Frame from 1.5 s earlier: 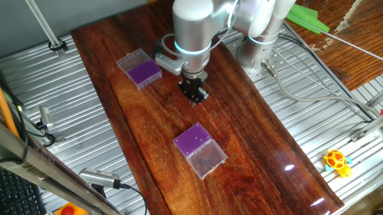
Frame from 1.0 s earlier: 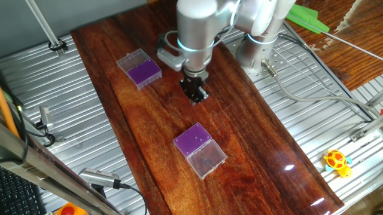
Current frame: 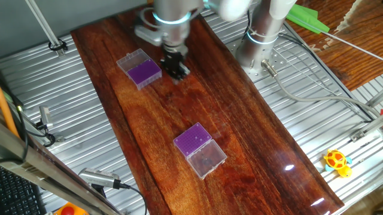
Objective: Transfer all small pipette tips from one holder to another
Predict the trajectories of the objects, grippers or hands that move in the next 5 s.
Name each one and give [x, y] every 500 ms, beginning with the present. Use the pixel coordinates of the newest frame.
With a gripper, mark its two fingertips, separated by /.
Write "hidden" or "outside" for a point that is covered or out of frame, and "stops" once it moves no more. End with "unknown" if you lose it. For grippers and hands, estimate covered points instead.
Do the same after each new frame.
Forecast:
gripper: [174, 82]/[174, 82] [165, 73]/[165, 73] [163, 72]/[163, 72] [150, 59]/[150, 59] [149, 57]/[145, 55] [152, 59]/[148, 57] [152, 59]/[148, 57] [152, 59]/[149, 57] [152, 59]/[149, 57] [152, 60]/[148, 58] [150, 62]/[147, 60]

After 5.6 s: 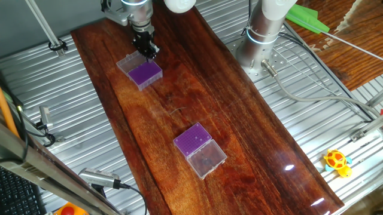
small clear pipette tip: [150, 63] [150, 60] [153, 62] [156, 69] [159, 76] [161, 80] [169, 98] [175, 110] [180, 121] [188, 127] [189, 132]
gripper: [149, 61]/[149, 61] [150, 58]/[149, 57] [153, 60]/[152, 59] [158, 75]/[157, 75] [158, 76]/[158, 75] [162, 82]/[161, 82] [170, 101]/[169, 101] [173, 107]/[172, 106] [181, 121]/[180, 120] [188, 126]/[187, 125] [189, 130]/[189, 129]

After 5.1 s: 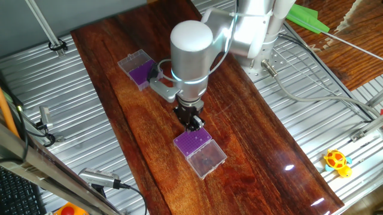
small clear pipette tip: [189, 133] [188, 141] [187, 143] stops
gripper: [189, 130]/[189, 129] [188, 138]/[187, 137] [187, 140]/[186, 139] [187, 141]/[186, 141] [187, 142]/[186, 142] [187, 143]/[186, 142] [186, 141]/[183, 138] [179, 119]/[178, 119] stops

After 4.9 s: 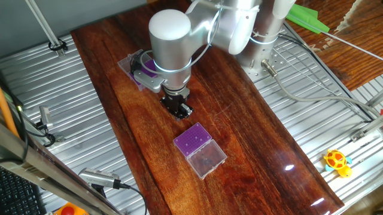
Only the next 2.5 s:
gripper: [178, 119]/[177, 118] [178, 119]/[178, 119] [178, 119]/[178, 119] [178, 118]/[178, 118] [173, 110]/[173, 110] [166, 101]/[166, 101]

